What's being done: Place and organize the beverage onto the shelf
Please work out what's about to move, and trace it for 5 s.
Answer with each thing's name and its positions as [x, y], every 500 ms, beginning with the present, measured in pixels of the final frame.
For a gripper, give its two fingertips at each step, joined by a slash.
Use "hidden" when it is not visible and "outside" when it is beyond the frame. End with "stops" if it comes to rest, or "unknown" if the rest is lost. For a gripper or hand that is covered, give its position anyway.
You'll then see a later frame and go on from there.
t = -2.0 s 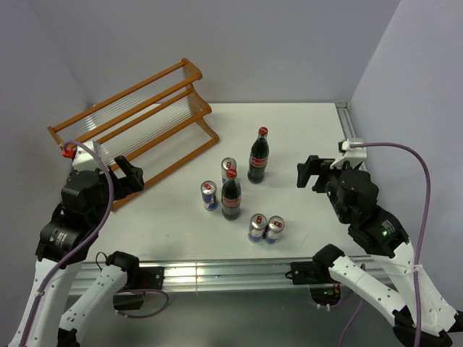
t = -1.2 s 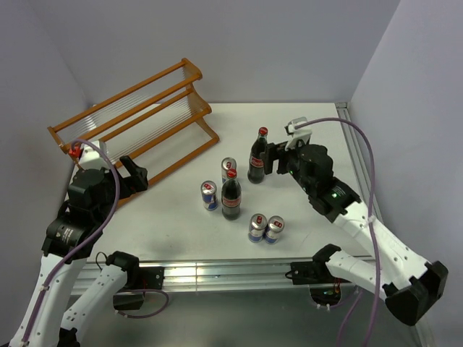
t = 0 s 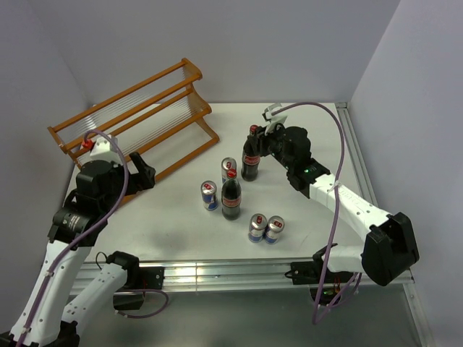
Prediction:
glass Coca-Cola bottle: [251, 154] [246, 151] [243, 130] [235, 125] [224, 128] [217, 131] [211, 128] [191, 120] [161, 89] [147, 63] [142, 49]
robot's left gripper: [127, 175]/[154, 169] [141, 152]/[167, 149] [170, 129]/[194, 135] [201, 115]/[221, 130] [209, 116]/[229, 134] [215, 122]/[228, 134] [206, 117]/[222, 128] [192, 122]/[209, 130] [153, 82]/[173, 84] [127, 45]/[149, 44] [130, 44]/[151, 44]
robot's right gripper: [248, 136]/[256, 132] [243, 132]/[251, 128] [240, 105]/[248, 101] [228, 92]/[236, 87] [215, 103]/[223, 96] [208, 108]/[216, 101] [202, 102]/[211, 95] [215, 78]/[244, 63] [270, 109]/[303, 100] [270, 125]/[302, 118] [275, 129]/[307, 122]

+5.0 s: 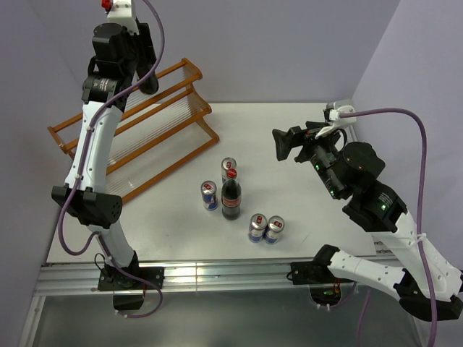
glass Coca-Cola bottle: [142, 49] [151, 47] [168, 40] [175, 38] stops
glass Coca-Cola bottle: [231, 196] [231, 196] [231, 196] [231, 196] [231, 196] [231, 196] [231, 196] [231, 196] [231, 196] [231, 192] [237, 161]
robot's left gripper: [130, 44]/[151, 43] [138, 44]/[158, 44] [162, 34]/[181, 35] [167, 32]/[186, 33] [165, 32]/[192, 34] [160, 37]/[189, 39] [139, 27]/[172, 27] [141, 76]/[173, 73] [145, 113]/[176, 112] [153, 126]/[182, 126] [186, 138]/[209, 146]
robot's right gripper: [274, 129]/[306, 122] [277, 131]/[308, 123] [277, 135]/[308, 127] [275, 138]/[306, 129] [273, 139]/[304, 129] [265, 143]/[294, 132] [235, 173]/[255, 156] [225, 184]/[241, 168] [220, 173]/[227, 167] [219, 171]/[225, 164] [226, 134]/[234, 129]

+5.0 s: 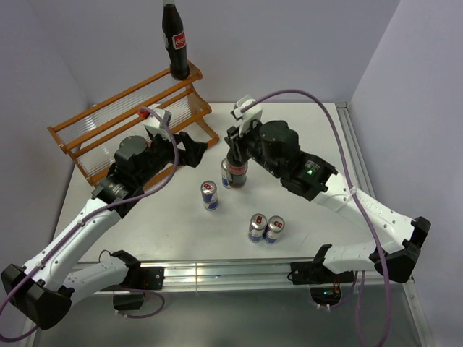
glass Coca-Cola bottle: [237, 161] [241, 159] [239, 161] [237, 160] [216, 150] [178, 104] [133, 60] [127, 55] [136, 53] [143, 51] [147, 49]
robot's left gripper: [184, 137]/[207, 144] [220, 150]/[238, 170] [233, 150]/[250, 172] [239, 153]/[252, 168] [216, 145]/[233, 157] [165, 92]/[188, 95] [122, 53]/[146, 51] [120, 52]/[142, 51] [131, 49]/[151, 49] [137, 47]/[156, 48] [141, 43]/[160, 45]
robot's right gripper: [226, 137]/[234, 131] [229, 120]/[238, 114] [222, 136]/[230, 129] [222, 135]/[230, 128] [236, 121]/[266, 103] [252, 138]/[282, 124] [255, 144]/[285, 131] [258, 149]/[288, 136] [259, 152]/[288, 139] [257, 156]/[286, 143] [254, 159]/[283, 145]

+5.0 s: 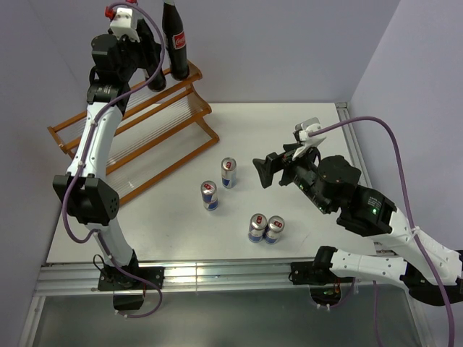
Red Bull can: [257, 228] [257, 228] [257, 228] [257, 228] [257, 228] [257, 228] [257, 228] [257, 228] [251, 220] [240, 198] [241, 185]
robot's left gripper: [142, 43]/[161, 46] [148, 43]/[167, 46] [143, 44]/[169, 48] [135, 41]/[164, 45] [124, 38]/[155, 41] [117, 85]/[146, 86] [136, 130]/[162, 131] [143, 134]/[168, 137] [154, 138]/[178, 141] [187, 158]/[208, 165] [209, 177]/[228, 196]
robot's right gripper: [254, 159]/[283, 145] [252, 159]/[280, 145] [251, 160]/[279, 146] [250, 160]/[278, 146] [242, 162]/[270, 150] [237, 189]/[263, 177] [246, 221]/[267, 206] [248, 229]/[263, 216] [248, 225]/[260, 214] [238, 196]/[252, 186] [238, 184]/[253, 172]

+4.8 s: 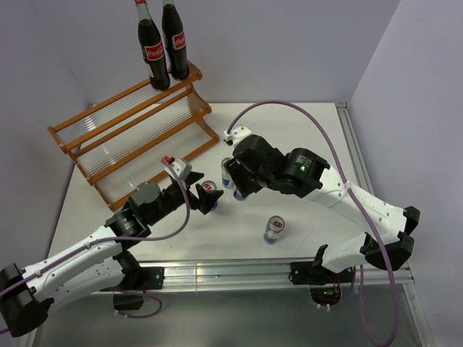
Red Bull can: [241, 185] [240, 186] [235, 191] hidden [216, 166] [186, 125] [149, 83] [130, 76] [130, 79] stops
robot's left gripper: [204, 175]/[222, 190] [216, 177]/[235, 199] [224, 180]/[242, 202] [233, 184]/[242, 195] [218, 169]/[229, 179] [182, 131]/[197, 135] [143, 89]/[158, 88] [124, 82]/[139, 81] [124, 85]/[139, 84] [119, 84]/[145, 82] [107, 74]/[136, 70]
robot's right gripper: [239, 185]/[253, 174] [237, 185]/[252, 173] [232, 191]/[246, 179] [231, 188]/[245, 176] [224, 184]/[247, 167] [237, 179]/[263, 163] [243, 185]/[268, 171] [245, 186]/[269, 172] [245, 186]/[269, 172] [246, 187]/[270, 173] [253, 193]/[279, 183]

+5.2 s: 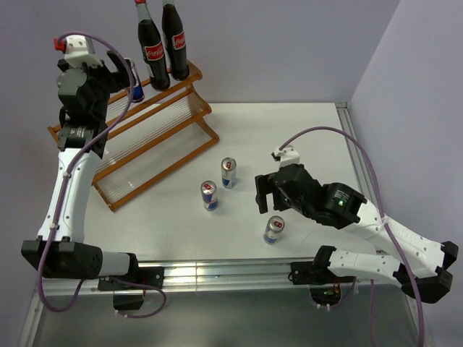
Red Bull can: [274, 229] [274, 229] [274, 229] [276, 219] [281, 207] [276, 199] [262, 193] [248, 193] [241, 190] [206, 154] [168, 115]
robot's left gripper: [97, 66]/[128, 60] [87, 73]/[119, 66] [105, 82]/[135, 76] [162, 94]/[190, 97] [217, 144]/[238, 159] [238, 178]/[253, 202] [246, 185]/[261, 210] [249, 191]/[257, 203] [237, 187]/[248, 198] [201, 158]/[215, 163] [156, 119]/[173, 120]
robot's right gripper: [258, 198]/[284, 191] [265, 225]/[288, 216] [268, 228]/[283, 221] [272, 217]/[288, 210] [282, 205]/[299, 199] [274, 197]/[291, 190] [255, 192]/[271, 184] [246, 194]/[261, 184] [236, 191]/[260, 176] [251, 183]/[276, 167] [247, 185]/[271, 170]

